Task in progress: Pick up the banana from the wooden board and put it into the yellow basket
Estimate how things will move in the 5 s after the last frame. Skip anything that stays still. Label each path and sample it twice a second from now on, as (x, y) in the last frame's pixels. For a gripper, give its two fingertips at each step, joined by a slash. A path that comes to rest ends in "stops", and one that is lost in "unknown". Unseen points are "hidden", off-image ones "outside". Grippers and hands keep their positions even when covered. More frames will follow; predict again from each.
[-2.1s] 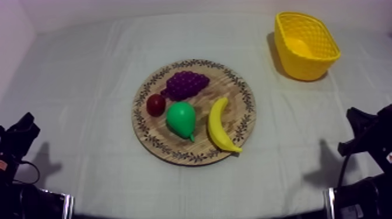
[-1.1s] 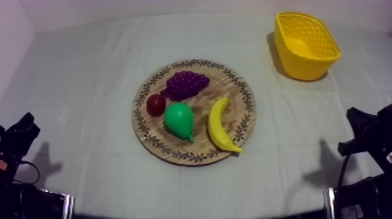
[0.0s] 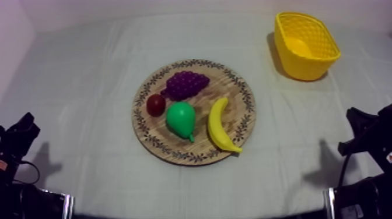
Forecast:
robot's right gripper: (349, 111)/(350, 111) (348, 111)/(349, 111) (351, 109)/(352, 109) (368, 79)/(368, 78) (373, 55)/(373, 55) (369, 34)/(370, 34) (351, 9)/(351, 9) (313, 6)/(314, 5) (277, 21)/(277, 21) (265, 33)/(266, 33) (257, 55)/(258, 54)

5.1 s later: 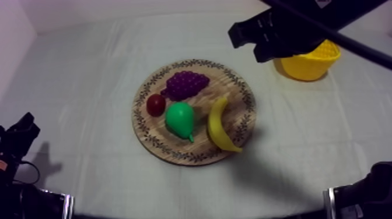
robot's right gripper: (257, 56)/(258, 56) (242, 71)/(271, 61) (225, 80)/(276, 64) (219, 85)/(270, 69) (212, 102)/(258, 86) (207, 107)/(248, 92) (201, 109)/(240, 95) (198, 116)/(237, 105) (201, 119)/(238, 108) (204, 124)/(228, 115) (210, 121)/(223, 116)

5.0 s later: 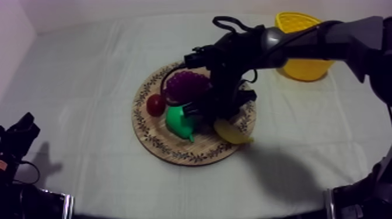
yellow banana: (225, 124) (230, 111) (248, 89) (266, 64) (292, 33) (308, 27) (318, 29) (313, 39) (310, 40) (307, 39) (304, 48)
robot's right gripper: (210, 121)/(223, 116) (215, 107)/(229, 102) (226, 89)/(241, 84) (247, 56)/(263, 53) (275, 22)/(290, 22) (301, 9)/(315, 11) (306, 21)/(319, 23) (304, 32)/(315, 34) (298, 31)/(310, 32) (296, 29)/(309, 30) (288, 30)/(315, 32)

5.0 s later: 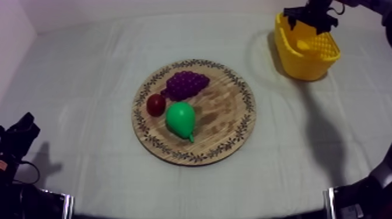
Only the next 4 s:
robot's right gripper: (288, 30)/(315, 32) (309, 25)/(313, 26) (327, 26)/(328, 26) (357, 40)/(357, 41) (367, 61)/(368, 61) (364, 80)/(364, 80) (350, 104)/(351, 104) (349, 114)/(349, 113) (349, 113)/(349, 113)

